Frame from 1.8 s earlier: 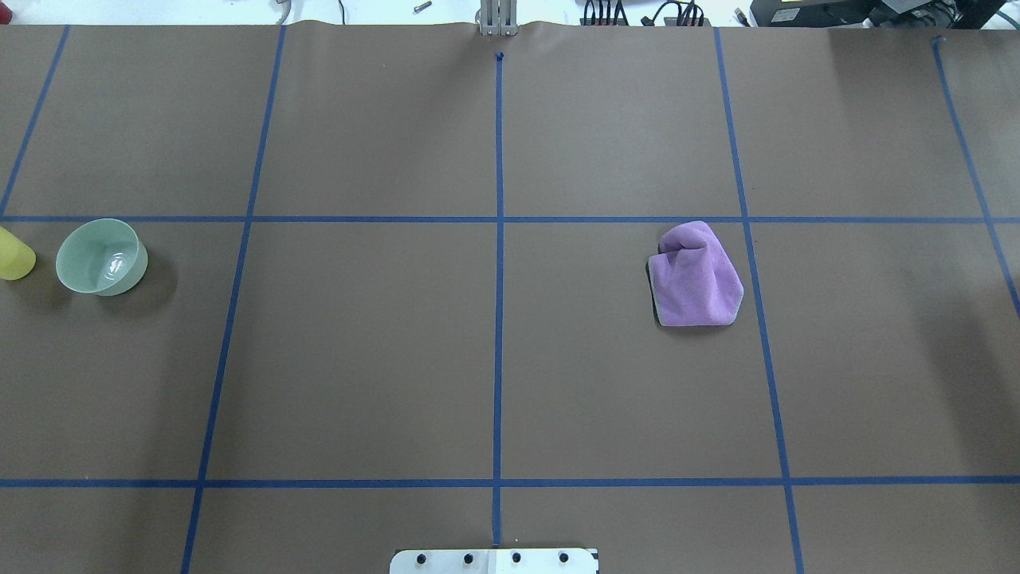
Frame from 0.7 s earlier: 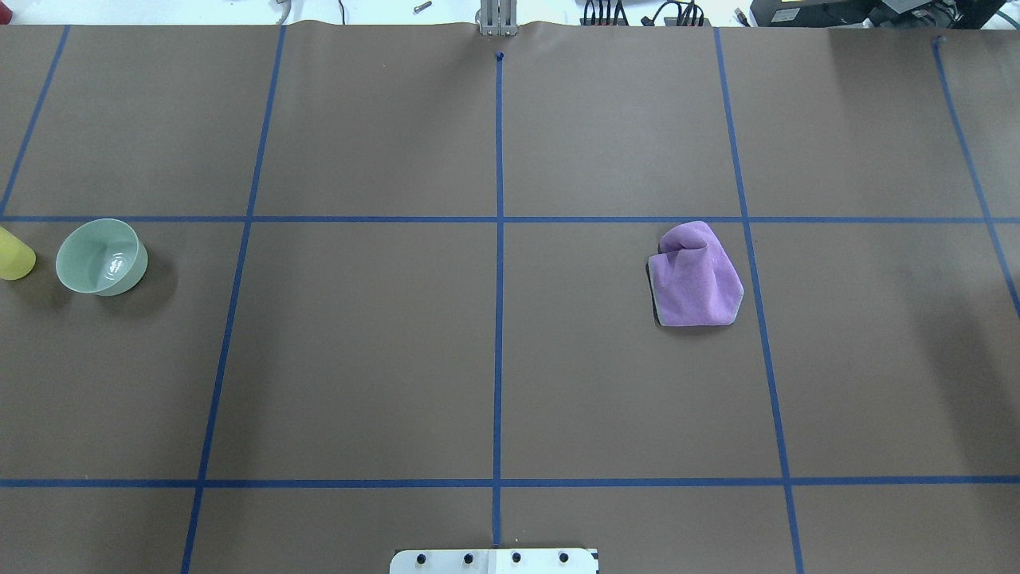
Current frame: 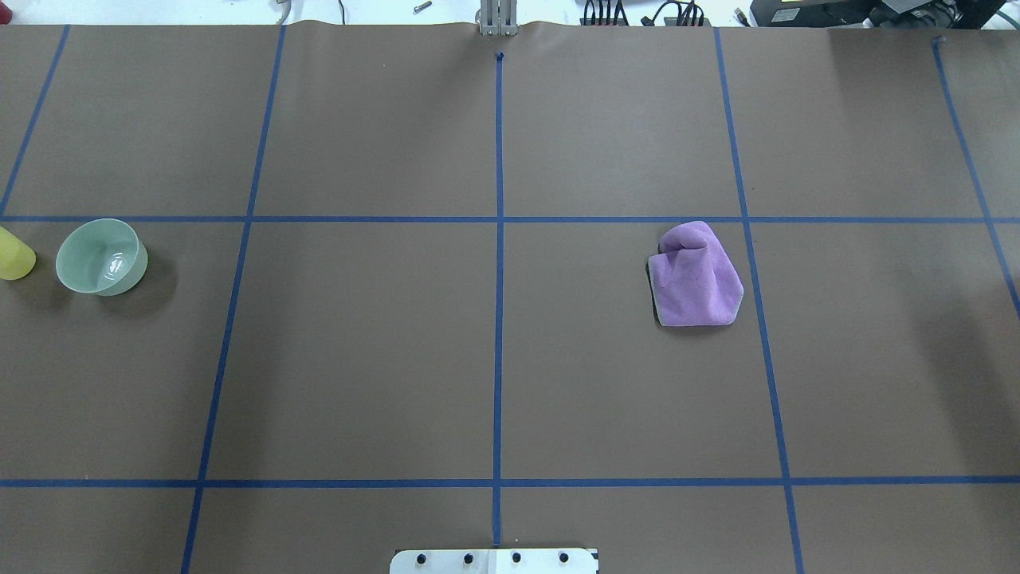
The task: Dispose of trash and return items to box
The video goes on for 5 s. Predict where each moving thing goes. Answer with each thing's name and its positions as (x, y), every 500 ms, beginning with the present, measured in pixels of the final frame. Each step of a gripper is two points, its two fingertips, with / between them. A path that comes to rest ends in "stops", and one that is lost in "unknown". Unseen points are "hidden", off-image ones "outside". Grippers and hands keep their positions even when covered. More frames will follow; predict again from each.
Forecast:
left gripper: outside outside outside outside outside (21, 219)/(2, 231) (21, 228)/(3, 240) (12, 247)/(2, 251) outside outside outside
right gripper: outside outside (1015, 201)/(1018, 215) (981, 208)/(986, 223) stops

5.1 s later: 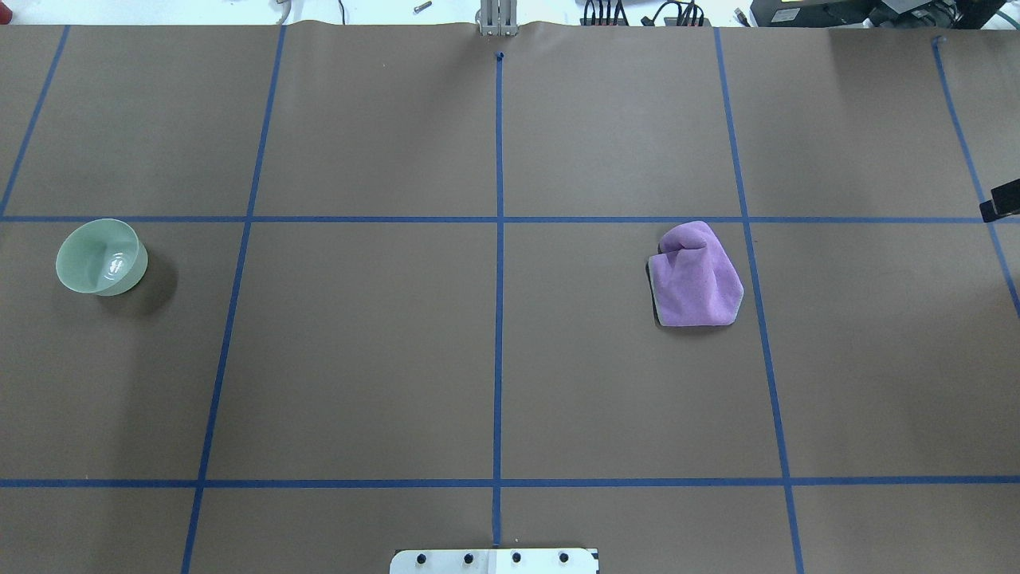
pale green bowl: (102, 257) (102, 257) (102, 257) (102, 257) (102, 257) (102, 257) (102, 257) (102, 257) (102, 257) (102, 257) (73, 245)

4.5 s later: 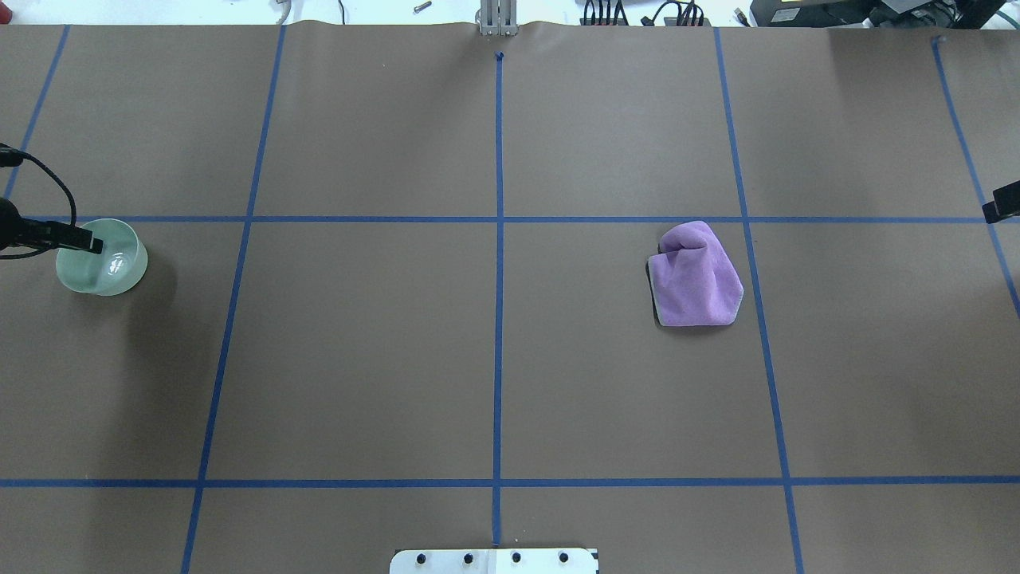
pale green bowl: (102, 257) (70, 244) (39, 231) hidden hidden hidden hidden hidden hidden hidden hidden
right gripper: (983, 206)/(988, 223) (983, 205)/(987, 222) (982, 204)/(987, 220) (982, 204)/(987, 220) (982, 204)/(987, 220) (982, 204)/(987, 220) (982, 204)/(987, 220) (982, 204)/(987, 220) (982, 204)/(987, 220) (979, 203)/(983, 220) (913, 193)/(917, 214)

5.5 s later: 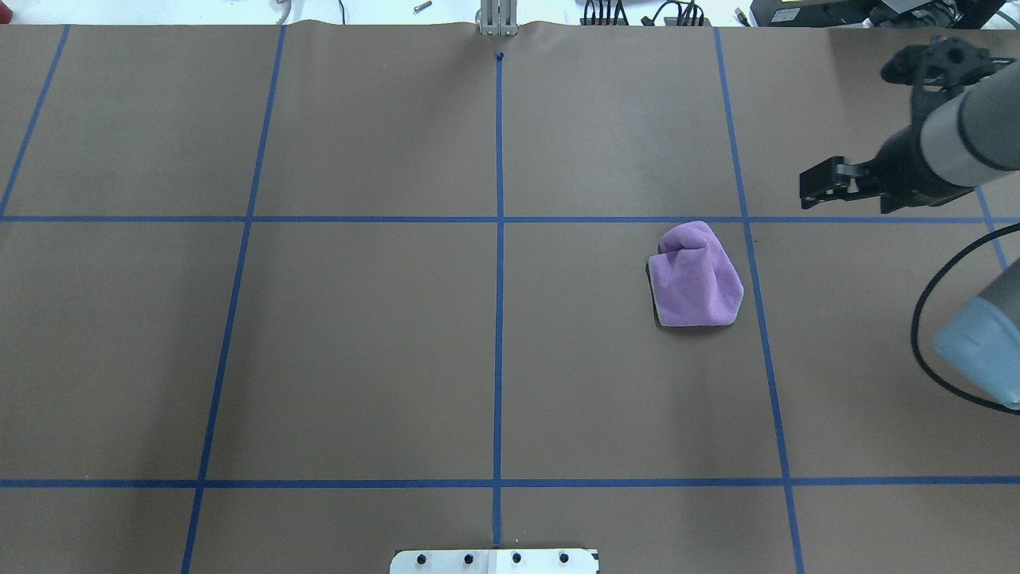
purple cloth: (695, 277) (695, 277) (695, 277) (694, 278) (690, 277) (744, 255) (834, 228) hidden hidden hidden hidden
right gripper: (802, 177)/(803, 204) (702, 189)/(708, 216) (674, 215)/(676, 239) (676, 221)/(679, 238) (679, 223)/(682, 236) (748, 196)/(752, 211) (848, 159)/(854, 177) outside outside outside outside

